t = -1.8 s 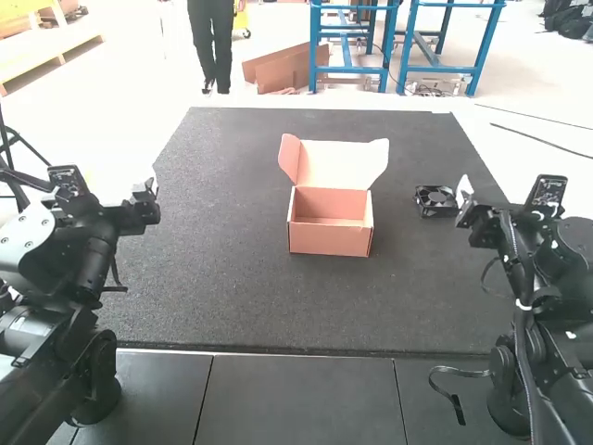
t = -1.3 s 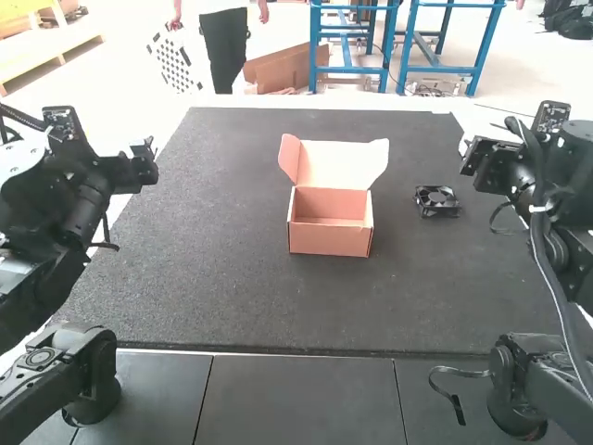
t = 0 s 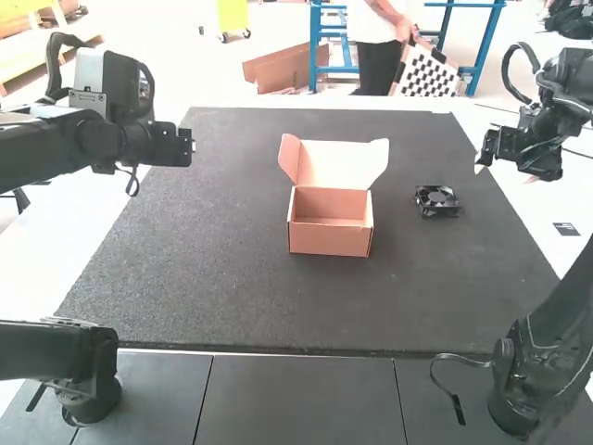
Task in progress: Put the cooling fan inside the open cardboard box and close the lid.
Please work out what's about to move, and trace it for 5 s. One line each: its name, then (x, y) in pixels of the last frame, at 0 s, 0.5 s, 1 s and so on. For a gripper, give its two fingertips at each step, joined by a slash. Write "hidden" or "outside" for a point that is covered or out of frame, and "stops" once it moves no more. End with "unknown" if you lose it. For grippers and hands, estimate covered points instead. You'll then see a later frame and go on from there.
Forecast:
black cooling fan: (437, 201) (437, 201) (437, 201) (437, 201) (437, 201) (437, 201) (438, 201) (440, 203) (443, 205) (449, 175) (454, 154)
robot's left gripper: (138, 145)/(188, 145) (142, 152)/(192, 153) (144, 154)/(193, 155) (147, 157)/(195, 158) (147, 158)/(196, 160) (147, 158)/(196, 160) (148, 160)/(196, 162) (148, 160)/(196, 162) (147, 162)/(196, 163) (148, 157)/(196, 161) (149, 150)/(197, 156)
robot's right gripper: (479, 169)/(522, 178) (470, 190)/(509, 194) (464, 190)/(499, 194) (457, 187)/(491, 191) (449, 196)/(481, 198) (450, 191)/(482, 192) (453, 195)/(485, 195) (455, 202)/(479, 203) (462, 204)/(462, 204) (462, 193)/(462, 193) (480, 146)/(480, 146)

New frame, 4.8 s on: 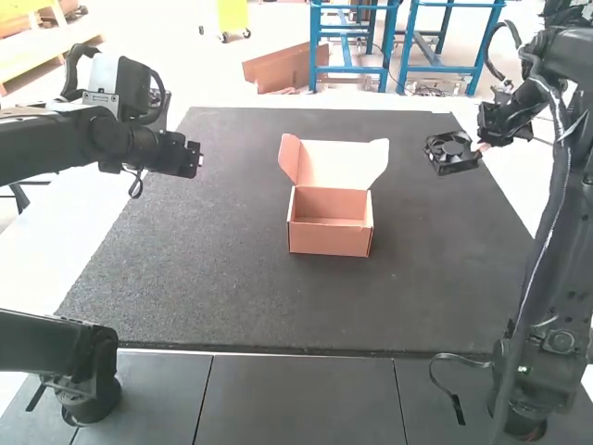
black cooling fan: (452, 153) (445, 155) (385, 150) (343, 153) (332, 167) (331, 185) (330, 200) (330, 213) (330, 222) stops
robot's left gripper: (149, 154)/(197, 160) (148, 148)/(197, 154) (148, 146)/(197, 152) (143, 148)/(193, 153) (142, 149)/(192, 152) (142, 154)/(192, 155) (143, 155)/(192, 155) (142, 156)/(192, 156) (153, 140)/(202, 141) (186, 148)/(230, 148) (205, 145)/(246, 143)
robot's right gripper: (474, 150)/(474, 150) (481, 158)/(481, 158) (419, 146)/(419, 146) (368, 156)/(368, 156) (355, 171)/(355, 171) (353, 193)/(353, 193) (352, 199)/(352, 199) (343, 204)/(357, 210) (330, 146)/(366, 160) (378, 135)/(415, 144) (373, 130)/(408, 137)

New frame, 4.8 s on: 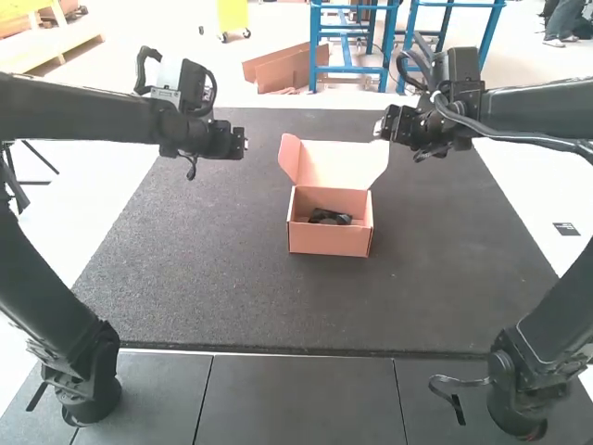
robot's left gripper: (200, 147)/(242, 146) (212, 146)/(251, 144) (240, 154)/(277, 155) (251, 143)/(289, 143) (253, 149)/(290, 150) (253, 149)/(290, 150) (253, 149)/(290, 150) (254, 148)/(290, 149) (254, 145)/(291, 146) (255, 147)/(291, 149) (254, 152)/(291, 154)
robot's right gripper: (378, 133)/(414, 141) (369, 127)/(404, 135) (369, 130)/(402, 139) (369, 130)/(401, 139) (374, 148)/(388, 153) (377, 143)/(385, 146) (380, 142)/(387, 144) (386, 143)/(386, 143) (379, 142)/(379, 142) (372, 143)/(372, 143) (371, 150)/(371, 150)

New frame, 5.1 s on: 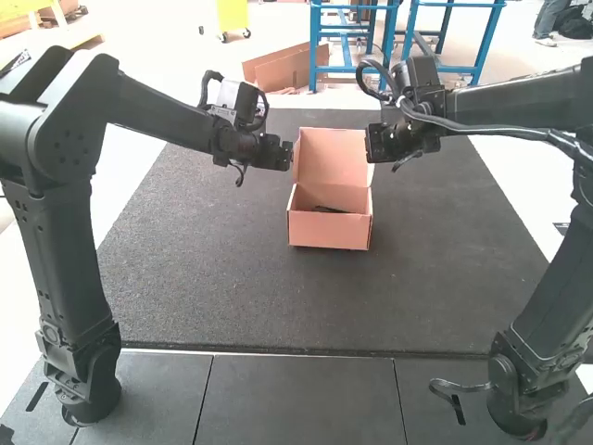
cardboard box with hinged lid: (331, 189) (331, 192) (331, 193) (332, 196) (332, 201) (332, 205) (332, 205) (332, 206) (331, 212) (331, 218) (331, 219)
robot's left gripper: (254, 155)/(290, 157) (255, 160)/(291, 162) (260, 149)/(296, 150) (265, 162)/(300, 163) (267, 171)/(302, 173) (248, 167)/(286, 172) (251, 117)/(292, 124) (279, 127)/(317, 134) (300, 164)/(336, 174) (305, 195)/(340, 203) (307, 181)/(344, 186)
robot's right gripper: (371, 153)/(371, 153) (371, 158)/(371, 158) (365, 169)/(365, 169) (366, 180)/(366, 180) (367, 198)/(367, 198) (349, 206)/(385, 199) (391, 114)/(434, 117) (413, 132)/(457, 135) (408, 144)/(450, 146) stops

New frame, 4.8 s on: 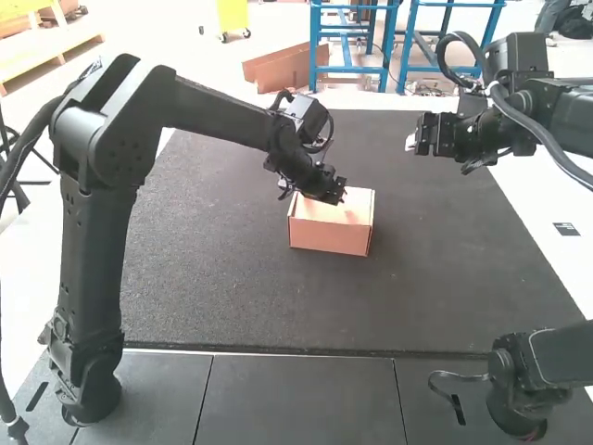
robot's left gripper: (305, 195)/(341, 202) (293, 114)/(335, 115) (249, 75)/(293, 79) (192, 110)/(239, 118) (169, 147)/(218, 159) (163, 187)/(210, 199) (143, 203)/(191, 207) (111, 208)/(162, 204) stops
robot's right gripper: (410, 148)/(452, 151) (411, 134)/(453, 136) (427, 92)/(474, 93) (434, 127)/(483, 128) (447, 162)/(500, 158) (453, 186)/(508, 180) (450, 207)/(502, 203) (447, 215)/(498, 214) stops

